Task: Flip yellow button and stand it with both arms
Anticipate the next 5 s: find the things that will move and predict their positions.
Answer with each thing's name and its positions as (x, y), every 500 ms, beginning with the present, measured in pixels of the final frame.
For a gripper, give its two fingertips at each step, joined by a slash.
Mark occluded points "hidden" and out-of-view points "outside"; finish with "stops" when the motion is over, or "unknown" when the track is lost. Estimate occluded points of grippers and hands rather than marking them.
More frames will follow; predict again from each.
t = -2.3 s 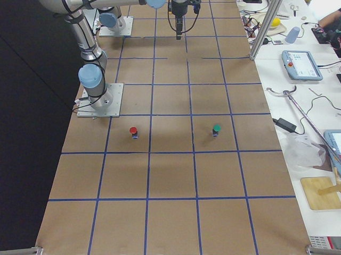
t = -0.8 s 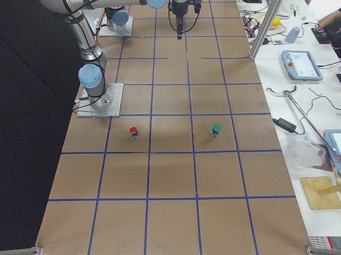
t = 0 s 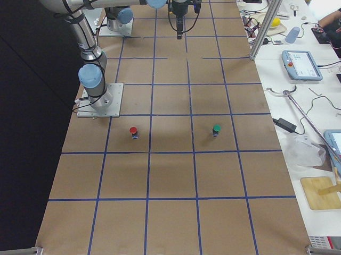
robot's left gripper: (175, 1)/(168, 4) (174, 4)/(168, 7) (173, 5)/(169, 7) (175, 3)/(171, 4) (173, 5)/(170, 4) (171, 9)/(170, 6) stops
robot's right gripper: (179, 29)/(179, 39) (179, 29)/(179, 39) (179, 29)/(179, 39) (179, 28)/(179, 39) (180, 28)/(180, 39) (183, 24)/(182, 36) (180, 15)/(174, 29) (181, 10)/(170, 23) (185, 5)/(170, 14) (181, 6)/(166, 13) (177, 2)/(163, 9)

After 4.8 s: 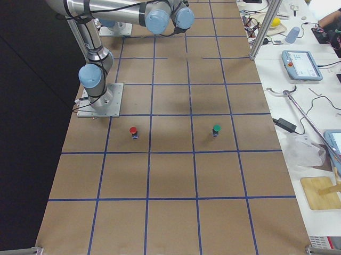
yellow push button: hidden hidden hidden hidden hidden hidden (159, 38) (159, 53) (162, 74) (165, 96) (169, 112)
robot's left gripper: (172, 8)/(172, 1) (172, 8)/(172, 1) (171, 8)/(171, 1) (170, 8)/(170, 1) (167, 13)/outside (166, 13)/outside (167, 17)/(166, 7) (170, 17)/(167, 15) (178, 3)/(175, 6) outside/(178, 3) outside/(179, 2)
robot's right gripper: (178, 3)/(163, 10) (177, 3)/(163, 10) (177, 4)/(164, 11) (174, 5)/(166, 9) (172, 7)/(166, 9) (170, 16)/(165, 20) (160, 34)/(158, 40) (162, 47)/(165, 52) (167, 66)/(172, 70) (164, 93)/(170, 95) (166, 112)/(173, 112)

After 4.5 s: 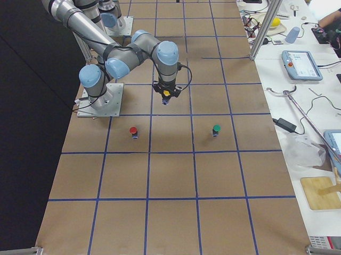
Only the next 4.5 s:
yellow push button: (166, 97) (169, 113) (173, 129) (172, 131) stops
robot's left gripper: outside/(178, 3) outside/(179, 3) outside/(180, 2) outside/(180, 2) outside/(180, 1) outside/(181, 0) outside stops
robot's right gripper: (163, 95)/(170, 97) (167, 113)/(173, 113) (169, 128)/(175, 126) (168, 131)/(175, 129) (165, 132)/(180, 131) (175, 125)/(192, 125) (179, 89)/(196, 95) (178, 47)/(192, 54) (174, 32)/(181, 41) (174, 25)/(174, 37)

